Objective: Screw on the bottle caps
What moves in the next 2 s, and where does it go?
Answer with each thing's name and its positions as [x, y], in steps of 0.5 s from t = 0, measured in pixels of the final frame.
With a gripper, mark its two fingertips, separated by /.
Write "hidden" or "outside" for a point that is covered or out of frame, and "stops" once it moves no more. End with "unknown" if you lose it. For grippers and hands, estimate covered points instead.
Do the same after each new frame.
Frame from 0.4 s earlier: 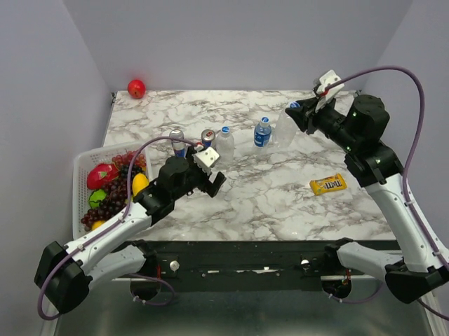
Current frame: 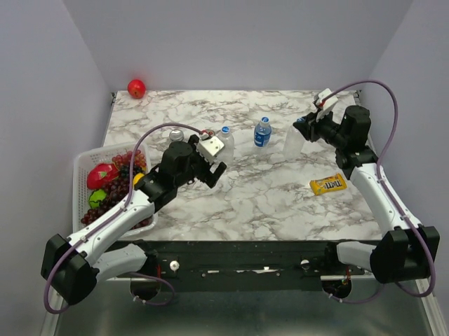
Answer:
clear bottle with blue cap: [295, 139] [286, 146] stops
robot's right gripper: [296, 122]/[301, 118] [288, 130]/[292, 126] [287, 133]/[291, 128] [286, 134]/[294, 126] [284, 137]/[300, 121]

